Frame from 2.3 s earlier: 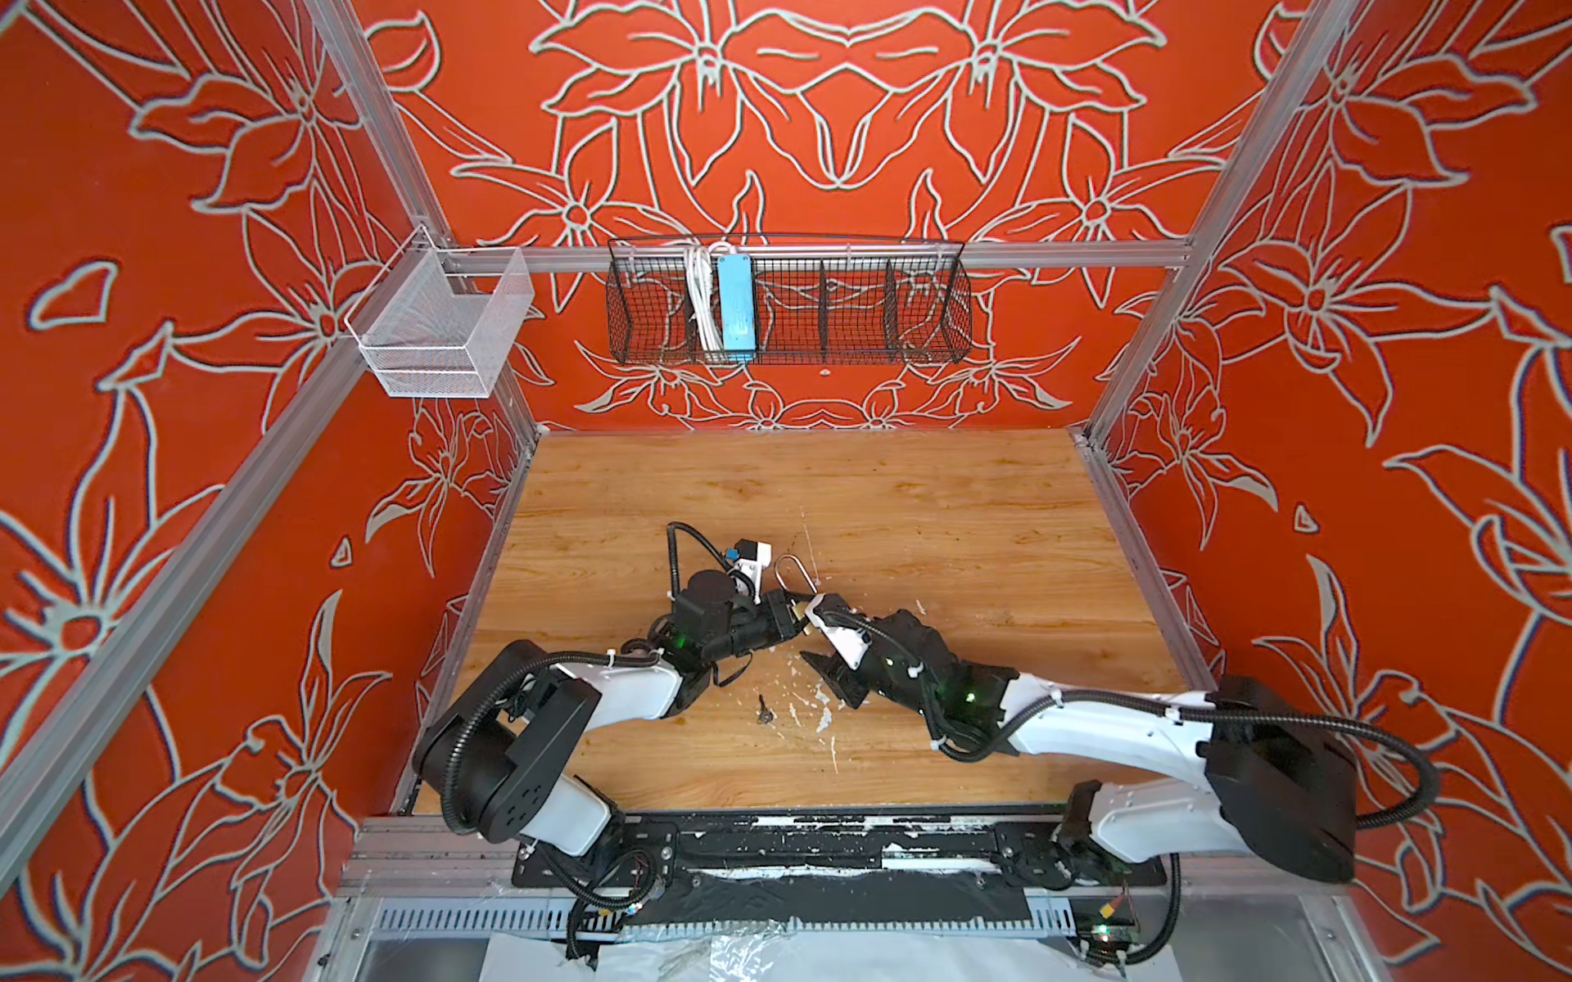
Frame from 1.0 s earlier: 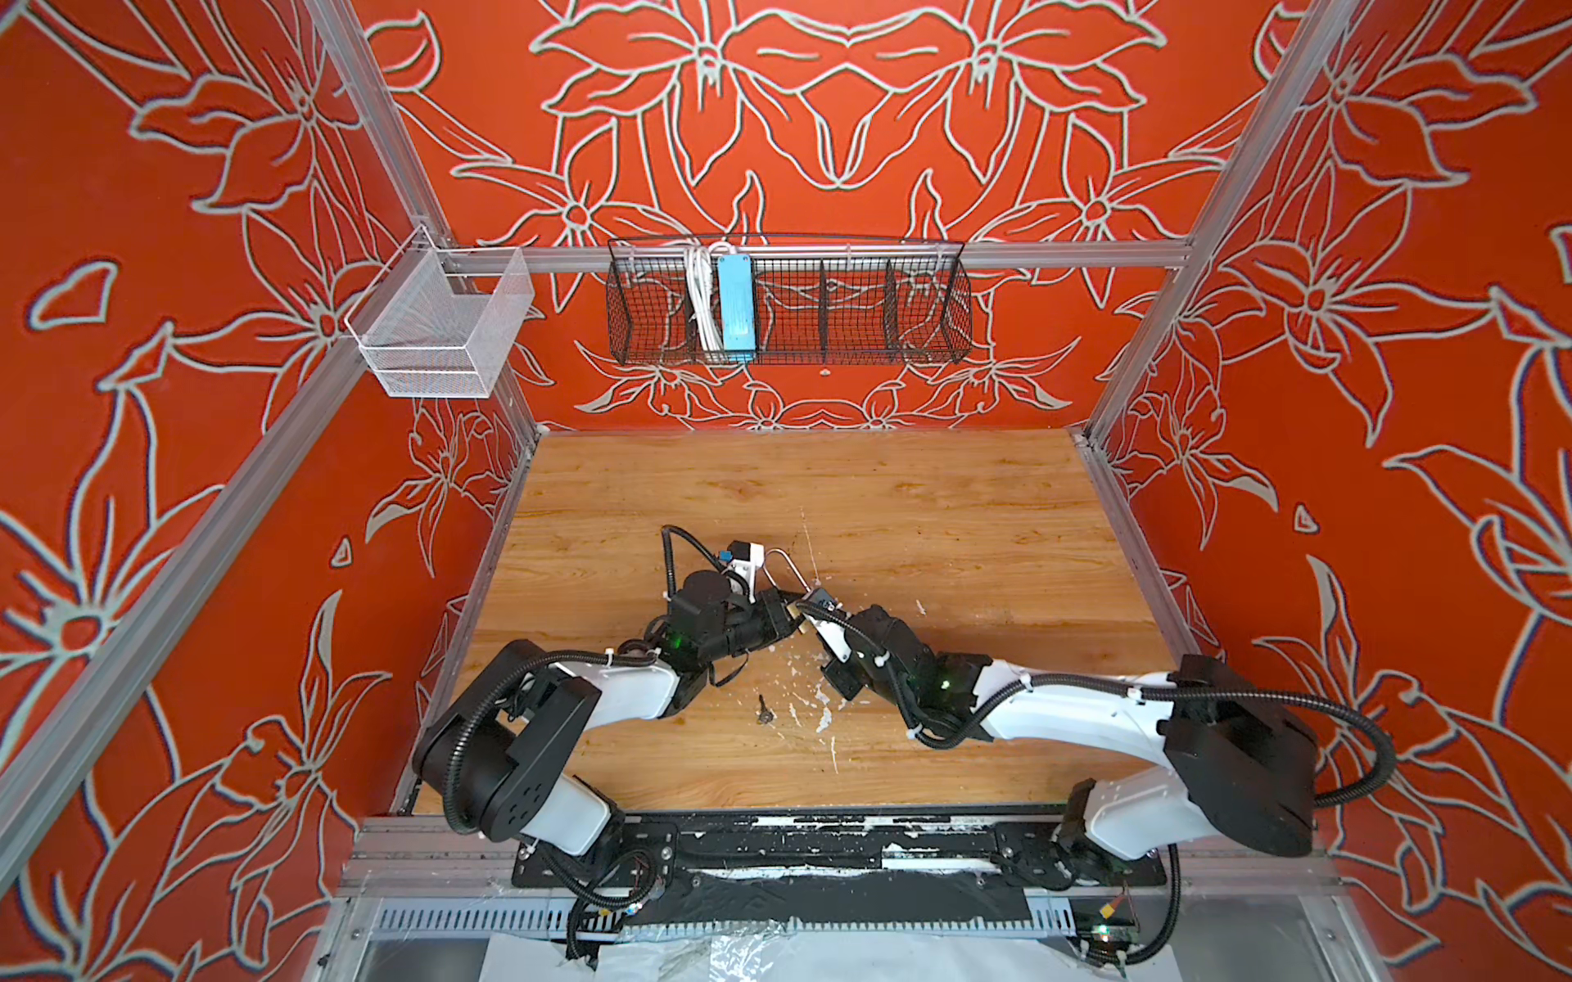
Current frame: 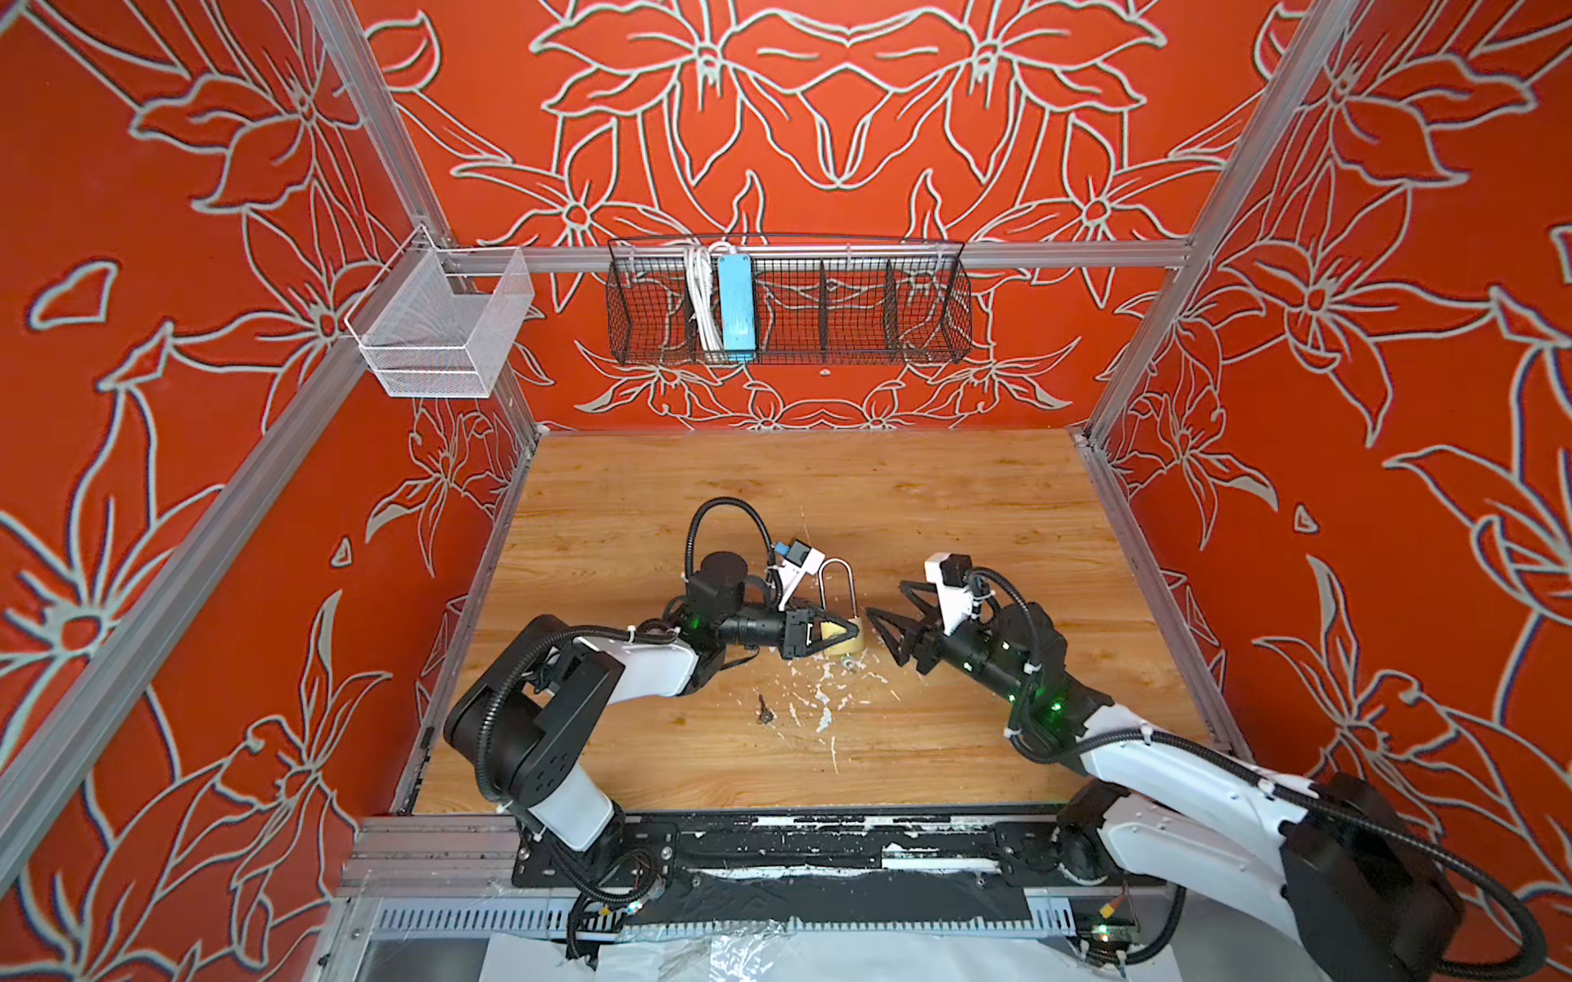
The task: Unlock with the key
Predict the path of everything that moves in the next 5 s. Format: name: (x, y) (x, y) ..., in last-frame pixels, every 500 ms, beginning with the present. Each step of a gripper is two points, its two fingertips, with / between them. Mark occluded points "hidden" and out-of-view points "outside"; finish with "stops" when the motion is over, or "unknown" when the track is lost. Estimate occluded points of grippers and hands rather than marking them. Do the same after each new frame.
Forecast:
brass padlock: (838, 604) (867, 631) (872, 631) (904, 624) (913, 621) (937, 612) (938, 582) (916, 541) (894, 501) (863, 487) (854, 488)
small key: (847, 660) (869, 685) (877, 680) (919, 670) (925, 670) hidden hidden hidden (899, 533) (870, 519) (861, 518)
robot's left gripper: (853, 630)/(856, 633) (880, 655)/(881, 659) (879, 645)/(883, 650) (861, 630)/(872, 641) (875, 640)/(892, 660) (844, 603)/(884, 639) (812, 596)/(856, 639) (782, 584)/(832, 618) (772, 578)/(824, 609) (760, 574)/(814, 600) (753, 575)/(808, 599)
robot's right gripper: (869, 610)/(899, 586) (870, 606)/(881, 595) (874, 598)/(876, 597) (898, 598)/(901, 597) (903, 596)/(905, 595) (942, 591)/(945, 590) (955, 548)/(958, 548) (932, 497)/(935, 497) (895, 475)/(898, 475) (857, 469)/(860, 469) (844, 465)/(849, 467)

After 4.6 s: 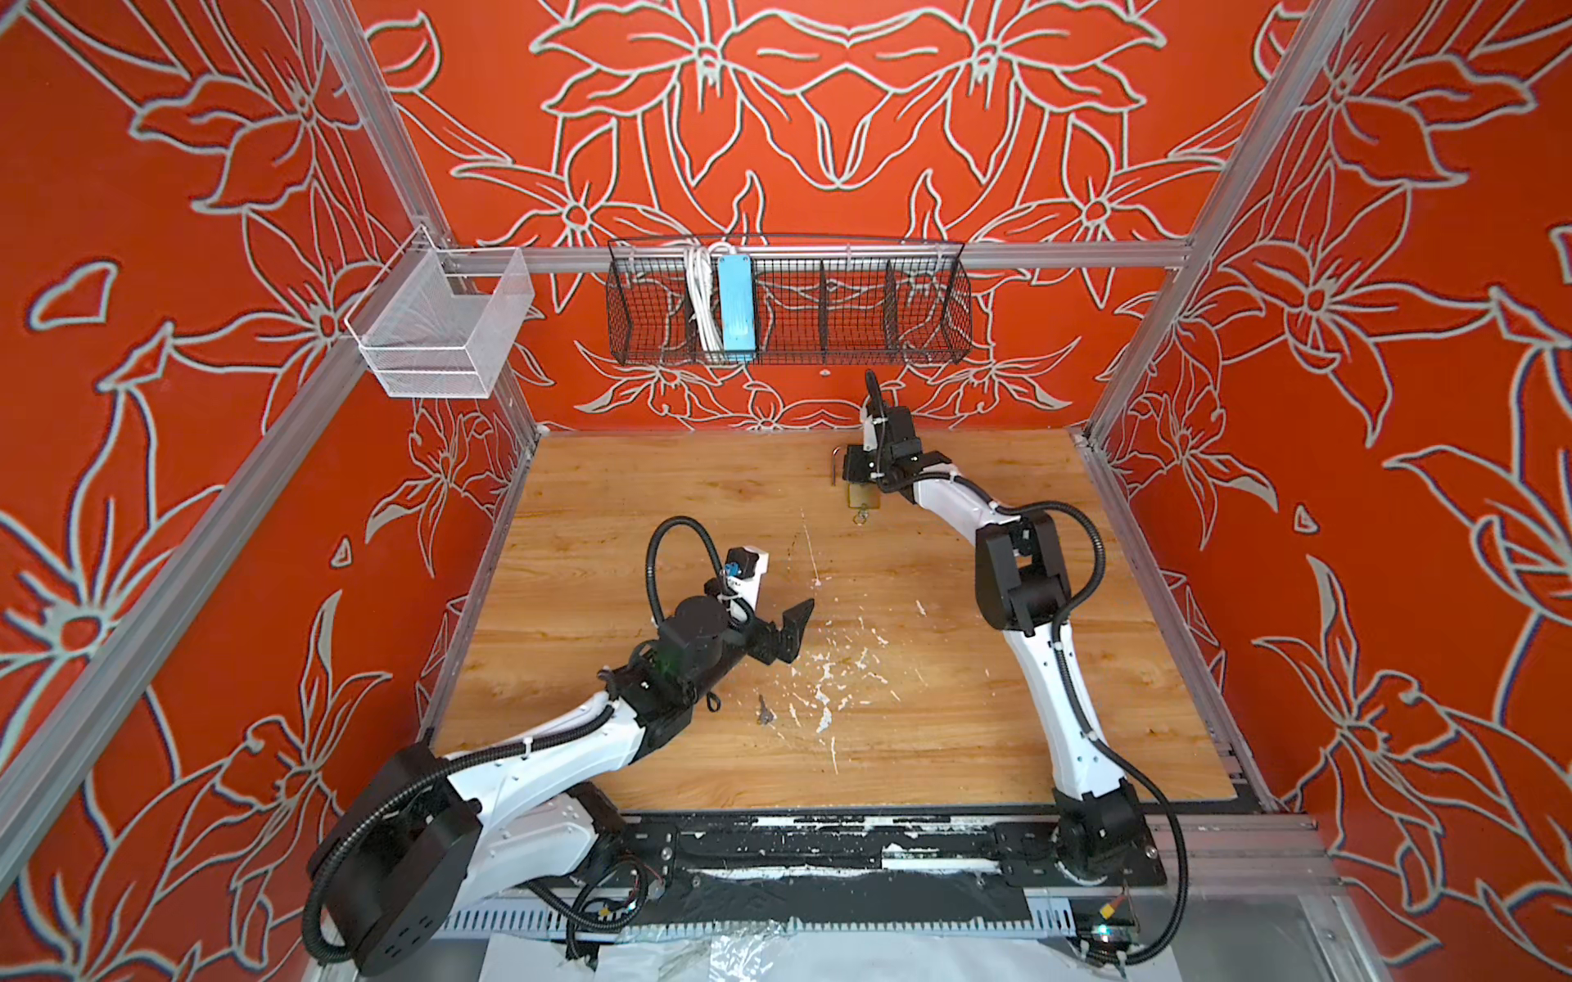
small key: (764, 712) (764, 712) (764, 712) (764, 712) (764, 712) (764, 712) (764, 712) hidden hidden hidden (853, 624)
robot's left gripper: (757, 576)/(810, 601) (751, 574)/(806, 597) (743, 573)/(799, 592) (711, 567)/(773, 569) (660, 578)/(723, 571) (649, 581)/(713, 571) (622, 589)/(685, 572) (619, 589)/(682, 571) (619, 589)/(682, 571) (635, 586)/(699, 573) (768, 593)/(812, 622)
robot's right gripper: (848, 458)/(850, 459) (839, 468)/(858, 472) (860, 474)/(900, 478) (846, 598)/(891, 578) (776, 702)/(801, 656) (779, 735)/(791, 681) (764, 743)/(771, 710) (762, 733)/(767, 711) (764, 715)/(764, 714) (811, 667)/(812, 666) (856, 622)/(856, 622)

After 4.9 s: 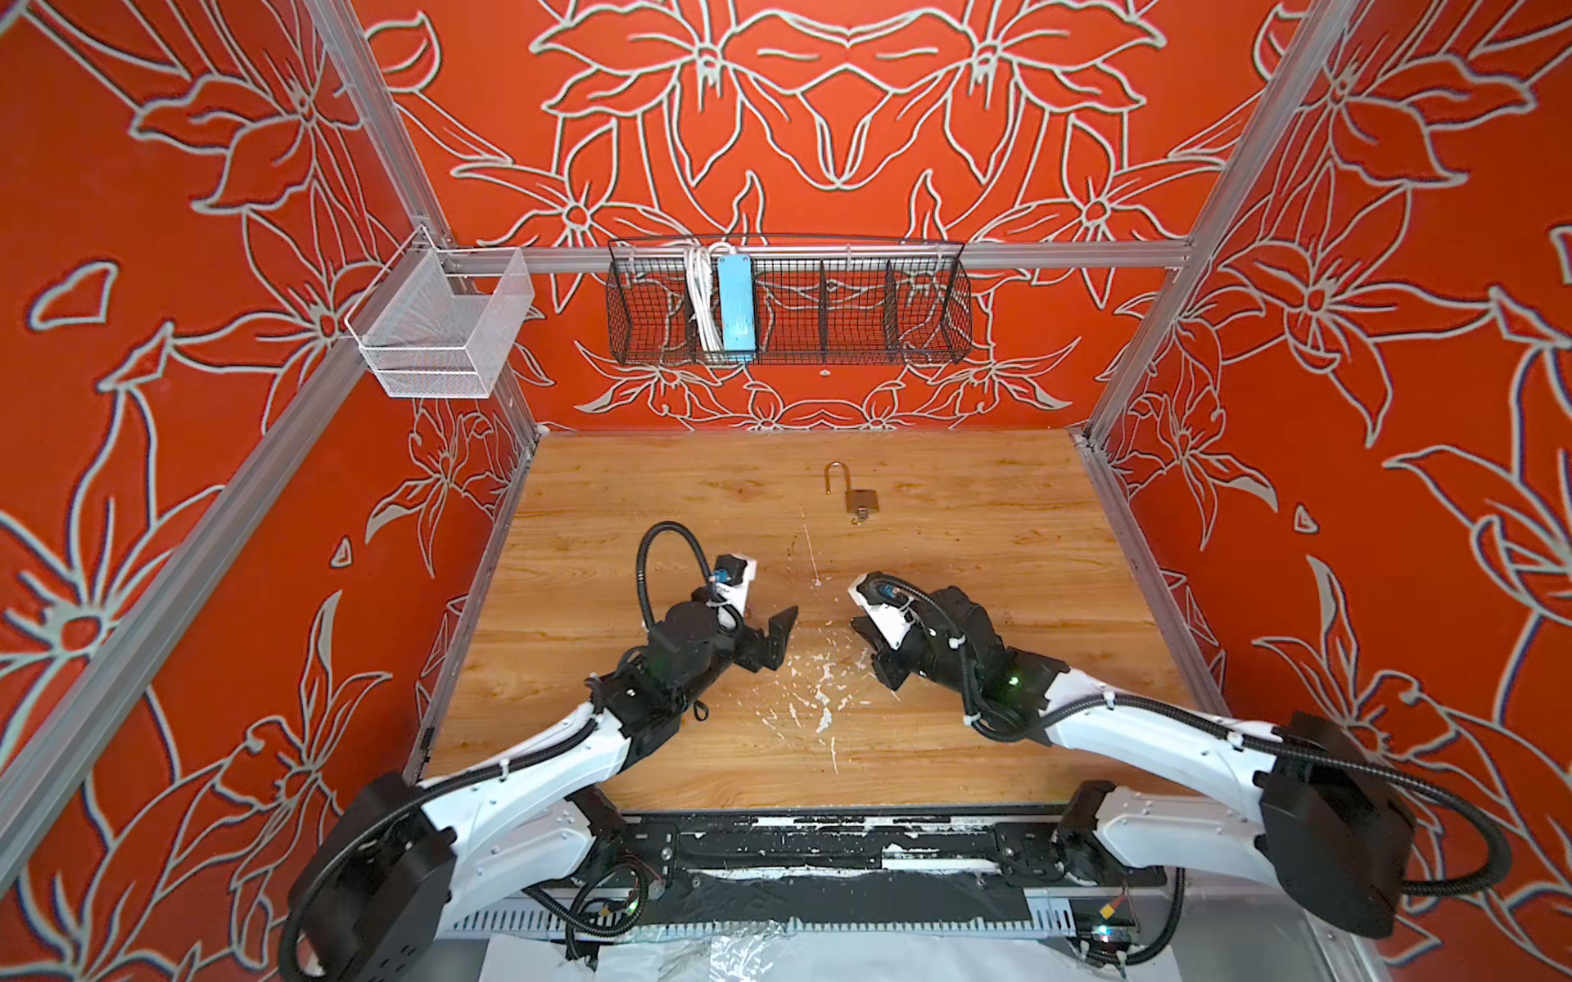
robot's left gripper: (743, 586)/(794, 608) (812, 614)/(837, 651) (833, 625)/(851, 660) (841, 624)/(853, 644) (841, 625)/(852, 643) (850, 632)/(855, 643) (852, 637)/(852, 638) (851, 634)/(852, 635) (851, 631)/(852, 632) (840, 643)/(841, 644) (852, 628)/(852, 630)
robot's right gripper: (852, 624)/(853, 623) (858, 625)/(859, 624) (853, 634)/(854, 634) (850, 638)/(851, 637) (850, 636)/(850, 636) (851, 634)/(852, 633) (860, 626)/(860, 625) (867, 621)/(867, 621) (873, 618)/(874, 618) (897, 597)/(927, 583) (885, 613)/(915, 593)

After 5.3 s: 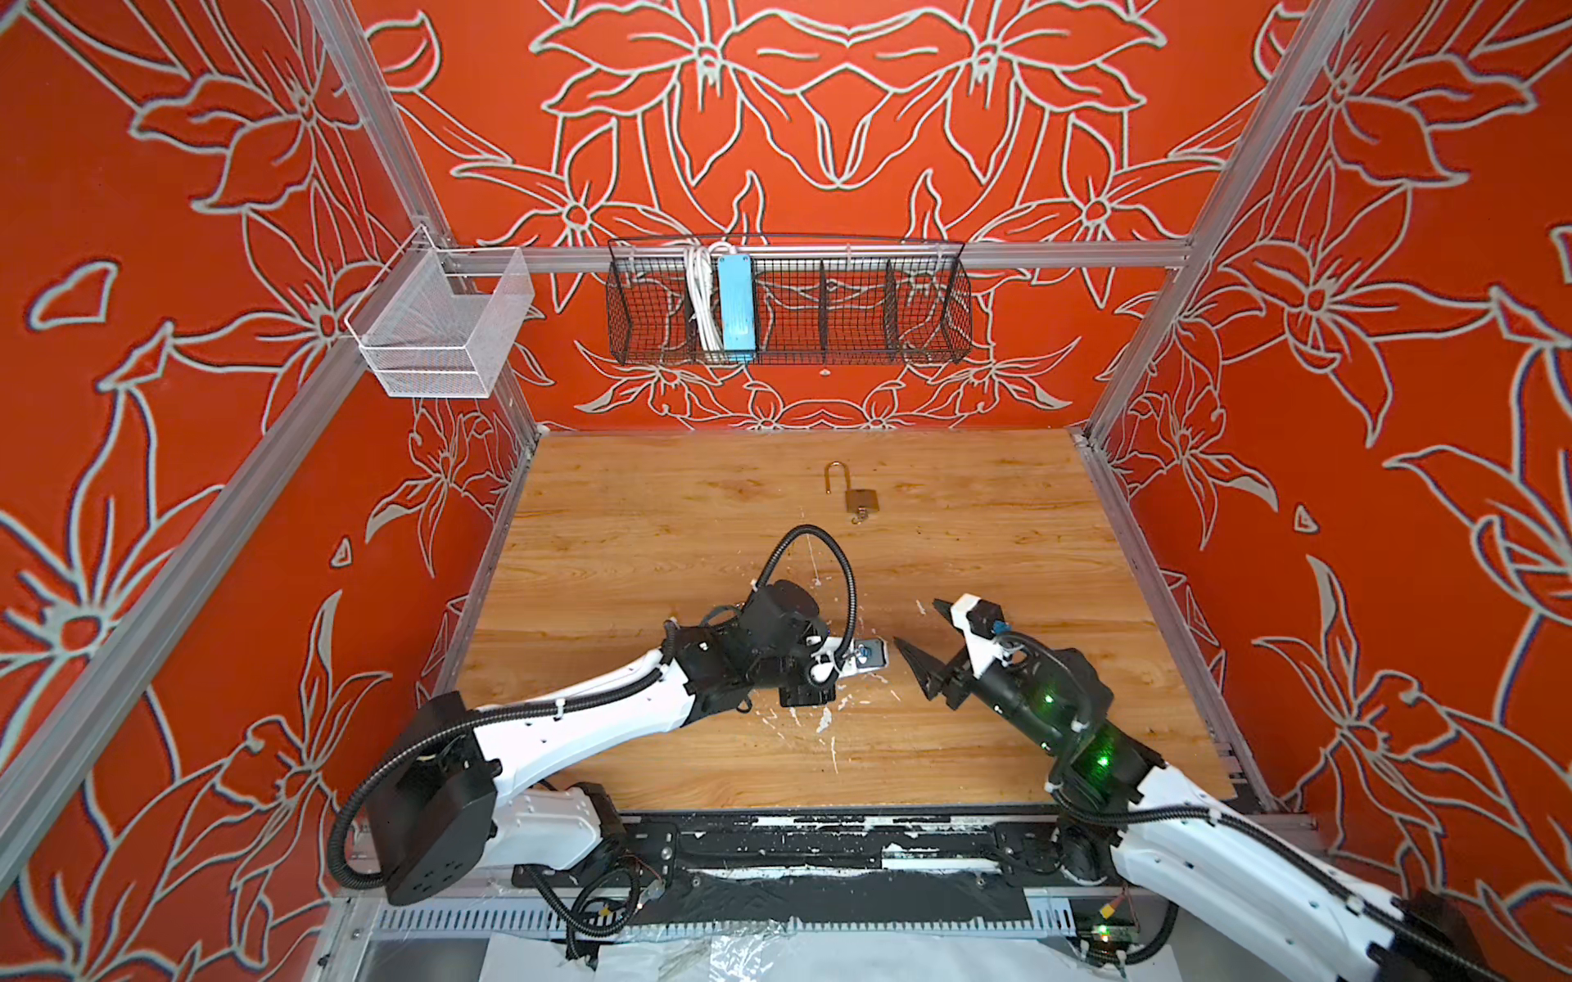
robot's left gripper: (846, 660)/(847, 662) (843, 682)/(844, 684) (847, 680)/(847, 681) (847, 677)/(847, 678) (848, 675)/(848, 677) (846, 674)/(846, 675) (843, 671)/(843, 672) (843, 664)/(843, 666) (838, 664)/(838, 666) (805, 616)/(820, 649) (742, 549)/(798, 575)
robot's right gripper: (897, 639)/(933, 603) (875, 669)/(898, 625) (861, 678)/(870, 648) (858, 682)/(864, 658) (852, 678)/(858, 654) (849, 675)/(855, 653) (850, 669)/(854, 655) (852, 661)/(854, 655) (851, 662)/(852, 660) (858, 644)/(858, 643) (881, 604)/(881, 603)

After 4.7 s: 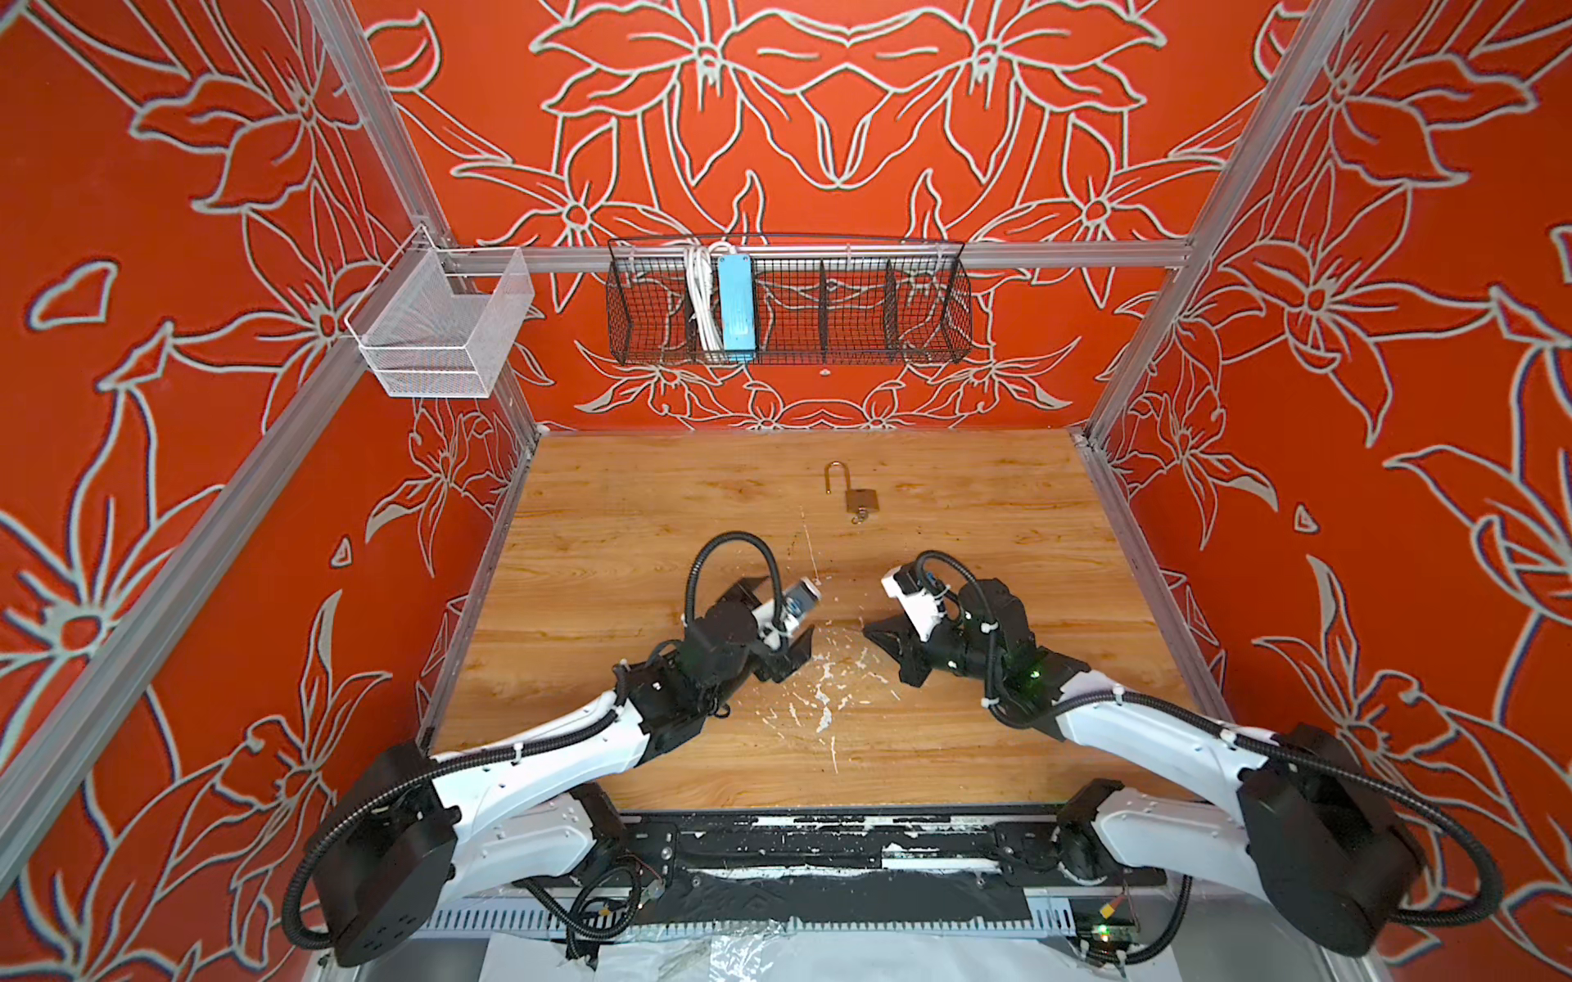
small key: (857, 628) (869, 601) (875, 601) (879, 604) (881, 605) (882, 606) (882, 606) (876, 610) (846, 628) (820, 634) (813, 615)
robot's left gripper: (767, 578)/(808, 624) (741, 562)/(798, 579) (705, 598)/(757, 592) (711, 614)/(751, 606) (724, 623)/(761, 617) (727, 627)/(761, 622) (735, 627)/(762, 623) (749, 627)/(775, 620) (757, 613)/(775, 603) (739, 613)/(750, 596) (745, 581)/(760, 568)
robot's right gripper: (866, 630)/(866, 629) (880, 602)/(881, 602) (885, 602)/(885, 602) (887, 606)/(887, 605) (888, 608)/(889, 608) (889, 610)/(889, 610) (889, 609)/(890, 609) (889, 608)/(889, 608) (854, 628)/(854, 628) (824, 637)/(825, 637) (813, 600)/(813, 600)

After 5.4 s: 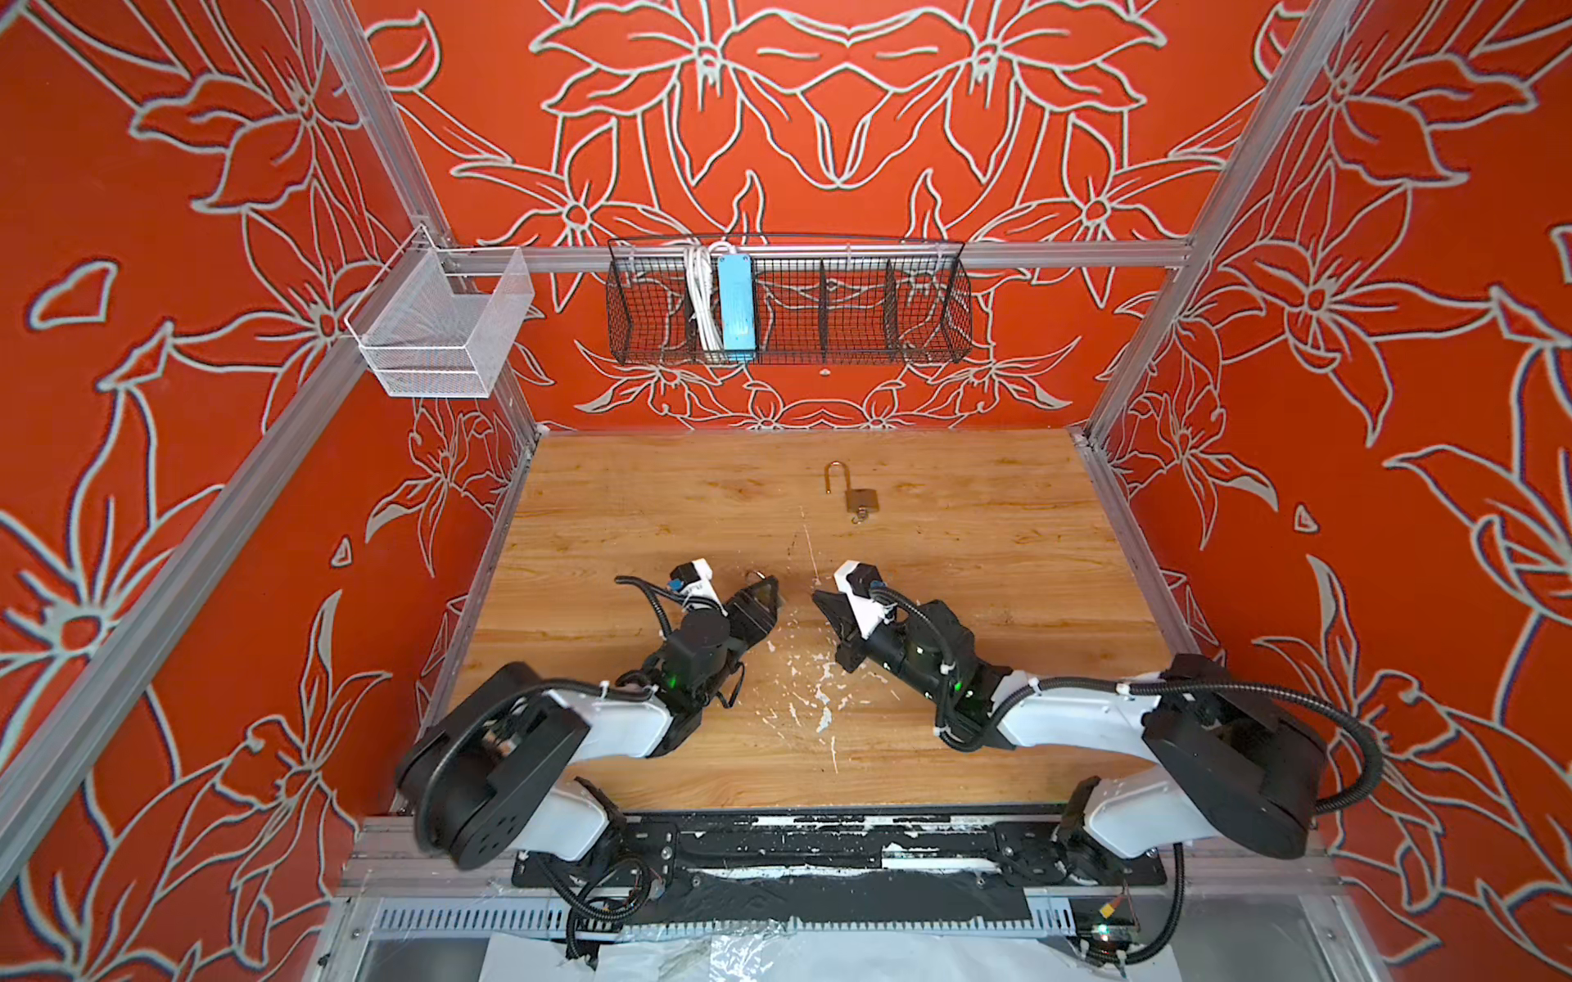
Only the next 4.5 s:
robot's left gripper: (759, 592)/(774, 580) (783, 594)/(794, 582) (766, 599)/(771, 582) (767, 598)/(767, 579) (774, 603)/(773, 583) (782, 603)/(780, 583) stops

